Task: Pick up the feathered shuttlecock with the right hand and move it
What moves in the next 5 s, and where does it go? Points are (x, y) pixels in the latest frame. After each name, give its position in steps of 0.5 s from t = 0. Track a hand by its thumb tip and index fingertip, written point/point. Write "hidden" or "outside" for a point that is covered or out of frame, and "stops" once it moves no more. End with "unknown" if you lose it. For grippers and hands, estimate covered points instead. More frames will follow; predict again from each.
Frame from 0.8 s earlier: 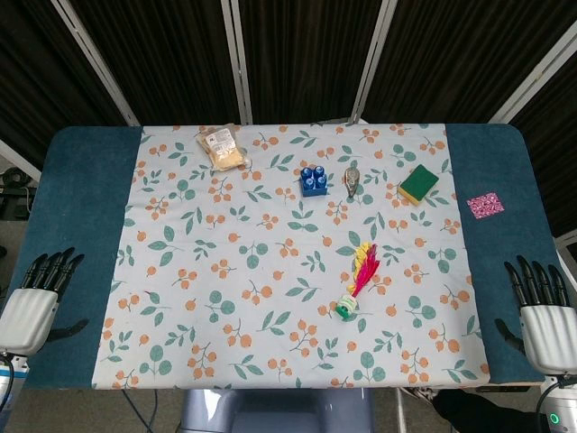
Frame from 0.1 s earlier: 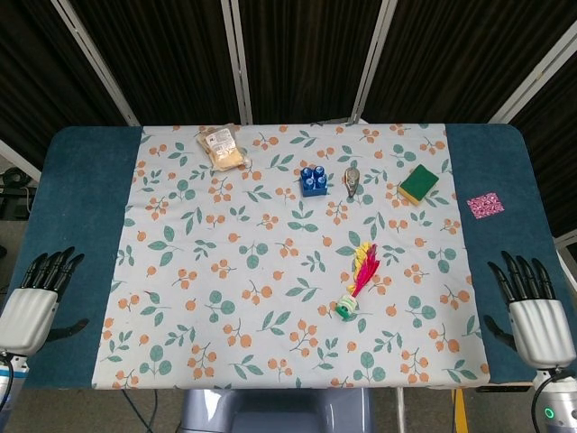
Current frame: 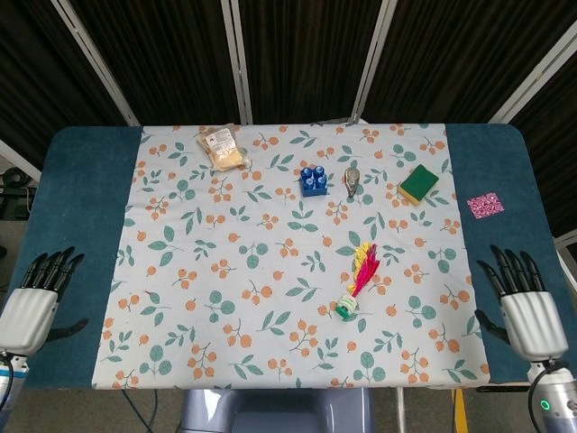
feathered shuttlecock: (359, 281) (359, 281) (359, 281) (359, 281) (359, 281) (359, 281) (357, 282) (355, 277) (362, 260) (378, 240) (387, 240)
right robot hand: (476, 311)/(478, 262) (419, 286)/(412, 256) (382, 281)/(370, 257) (372, 271)/(362, 250) (370, 264)/(361, 248) (367, 262)/(361, 251) (363, 261)/(358, 252) (361, 256)/(357, 248) (369, 244)/(364, 236) (380, 236)/(375, 226) (388, 235)/(383, 225)

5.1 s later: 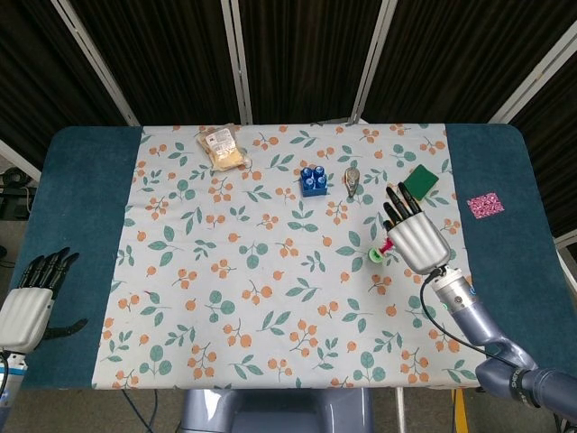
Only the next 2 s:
right robot hand: (389, 235)/(385, 225) (390, 240)/(383, 227) (400, 250)/(387, 221) (452, 268)/(445, 218) (490, 324)/(508, 263)

